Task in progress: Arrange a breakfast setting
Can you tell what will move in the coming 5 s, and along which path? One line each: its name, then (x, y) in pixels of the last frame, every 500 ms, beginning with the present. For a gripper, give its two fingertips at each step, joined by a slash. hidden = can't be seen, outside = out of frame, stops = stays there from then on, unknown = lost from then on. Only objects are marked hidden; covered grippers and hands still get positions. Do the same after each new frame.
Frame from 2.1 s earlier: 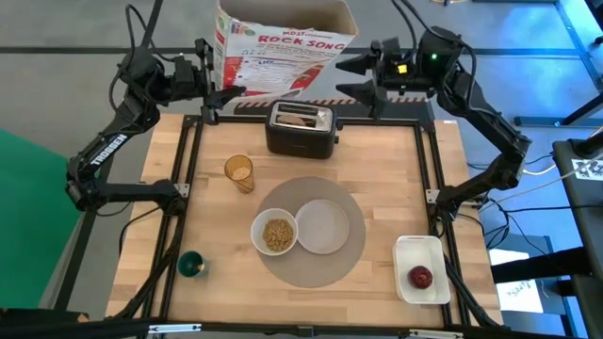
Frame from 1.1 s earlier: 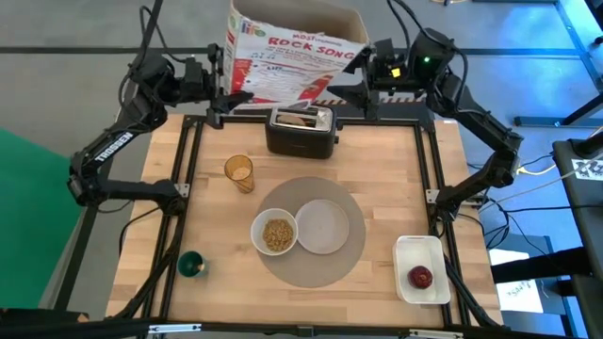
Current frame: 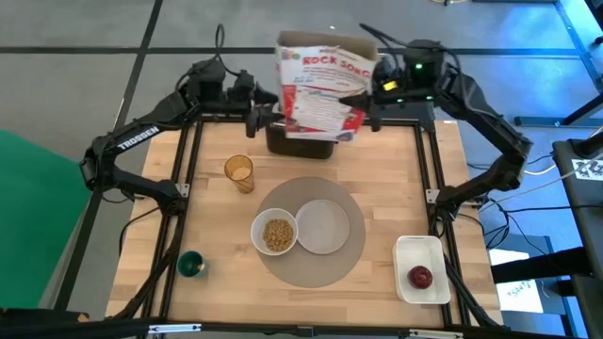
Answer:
white and red cardboard box: (323, 87) (351, 100) (379, 113) (396, 122) (397, 125) stops
robot's left gripper: (283, 100)/(285, 116) (286, 106)/(290, 123) (287, 108)/(293, 126) (285, 118)/(291, 136) (277, 106)/(287, 122) (293, 115)/(300, 131) (291, 108)/(293, 122) (291, 113)/(292, 123) (290, 119)/(290, 120) stops
robot's right gripper: (341, 98)/(341, 94) (392, 103)/(395, 101) (395, 133)/(399, 132) (394, 138)/(400, 136) (400, 134)/(412, 127) (411, 119)/(425, 111) (428, 104)/(443, 96) (411, 106)/(423, 97) (412, 103)/(424, 94) stops

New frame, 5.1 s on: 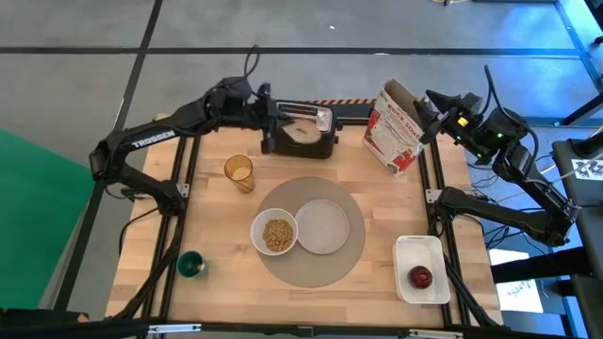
bagel half: (301, 131) (316, 199) (314, 212) stops
robot's left gripper: (295, 121)/(295, 122) (315, 186)/(315, 187) (314, 201)/(314, 202) (311, 192)/(313, 201) (316, 154)/(318, 166) (320, 144)/(322, 157) (320, 143)/(321, 157) (321, 145)/(322, 159) (321, 145)/(322, 159) (319, 147)/(320, 160) (310, 133)/(312, 147)
robot's right gripper: (413, 100)/(425, 92) (400, 117)/(406, 107) (379, 137)/(384, 126) (361, 166)/(366, 154) (380, 226)/(386, 220) (414, 269)/(422, 264) (418, 281)/(428, 277) (421, 282)/(428, 279) (424, 278)/(426, 277) (424, 278)/(426, 277) (430, 275)/(430, 275)

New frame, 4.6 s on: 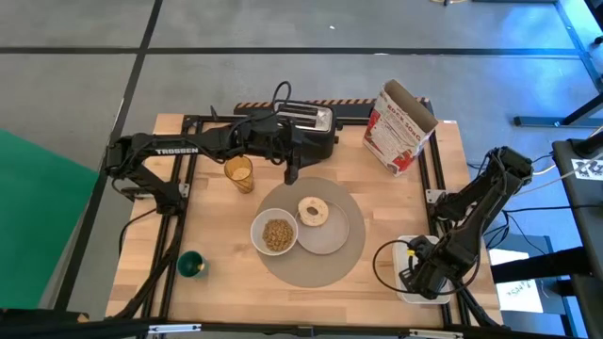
amber drinking glass: (239, 173) (239, 173) (239, 173) (239, 173) (239, 173) (239, 173) (238, 173) (246, 173) (267, 181) (278, 189) (279, 190)
robot's left gripper: (319, 148)/(320, 161) (307, 127)/(308, 142) (288, 127)/(290, 141) (253, 131)/(257, 144) (247, 126)/(252, 137) (239, 146)/(243, 156) (234, 156)/(236, 164) (235, 165)/(236, 165) (268, 172)/(268, 172) (276, 181)/(276, 181) (276, 168)/(278, 174)
robot's right gripper: (425, 278)/(426, 277) (429, 268)/(429, 268) (368, 232)/(368, 232) (344, 221)/(344, 221) (335, 225)/(339, 222) (324, 201)/(333, 195) (326, 198)/(335, 192) (334, 199)/(343, 191) (349, 176)/(356, 168) (355, 174)/(362, 164) (355, 173)/(361, 163)

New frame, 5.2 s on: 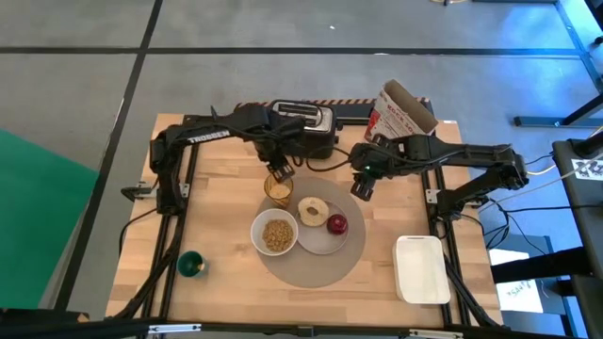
robot's left gripper: (273, 162)/(277, 169) (244, 195)/(251, 201) (205, 240)/(210, 247) (206, 231)/(207, 239) (200, 247)/(197, 255) (203, 242)/(200, 250) (174, 243)/(172, 250) (187, 255)/(187, 262) (196, 263)/(196, 272) (202, 260)/(202, 268) (206, 257)/(204, 266)
robot's right gripper: (354, 173)/(359, 163) (335, 176)/(338, 165) (327, 174)/(333, 164) (320, 193)/(327, 184) (298, 223)/(302, 211) (240, 241)/(240, 227) (216, 260)/(214, 238) (211, 270)/(208, 251) (213, 272)/(209, 254) (212, 268)/(209, 250) (211, 265)/(210, 247)

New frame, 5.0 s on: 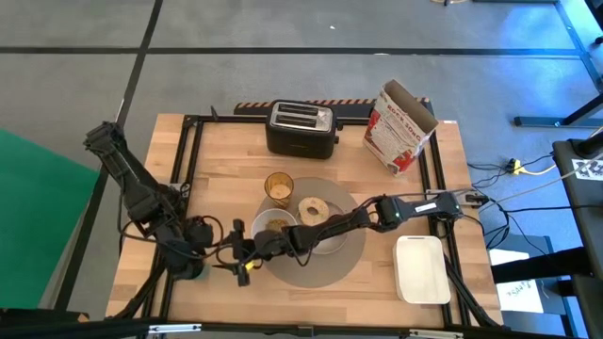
green cup: (192, 266) (192, 267) (191, 268) (188, 272) (184, 276) stops
spoon with wooden handle: hidden hidden hidden hidden hidden hidden hidden (236, 152) (250, 143) (260, 138) (264, 138)
robot's left gripper: (206, 257)/(204, 266) (203, 258)/(200, 267) (208, 262)/(204, 270) (205, 265)/(204, 267) (196, 261)/(195, 264) (204, 237)/(204, 240) (220, 169)/(221, 171) (224, 147)/(226, 148) (235, 138)/(236, 139) (246, 127)/(248, 128) (250, 122)/(251, 123)
robot's right gripper: (211, 265)/(210, 247) (211, 264)/(211, 245) (211, 264)/(211, 246) (211, 264)/(211, 245) (209, 259)/(210, 241) (214, 227)/(219, 208) (270, 203)/(276, 185) (282, 188)/(284, 179) (288, 165)/(286, 164) (290, 145)/(288, 146) (290, 143)/(288, 144)

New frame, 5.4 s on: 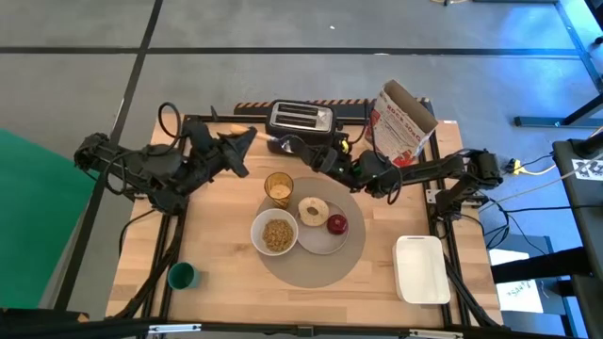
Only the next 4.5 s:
spoon with wooden handle: (267, 137) (282, 160) (356, 207) (368, 233) (362, 233) (355, 233) (350, 235) stops
robot's left gripper: (254, 127)/(255, 128) (254, 147)/(260, 154) (257, 162)/(261, 173) (257, 157)/(262, 167) (260, 156)/(265, 166) (261, 162)/(264, 172) (261, 163)/(265, 173) (266, 166)/(270, 177) (282, 160)/(282, 164) (263, 179)/(263, 180)
robot's right gripper: (291, 140)/(290, 140) (300, 154)/(300, 153) (366, 185)/(366, 185) (372, 218)/(372, 218) (353, 220)/(353, 220) (351, 209)/(351, 209) (353, 210)/(352, 202) (356, 201)/(357, 191) (369, 171)/(369, 170) (396, 180)/(396, 180)

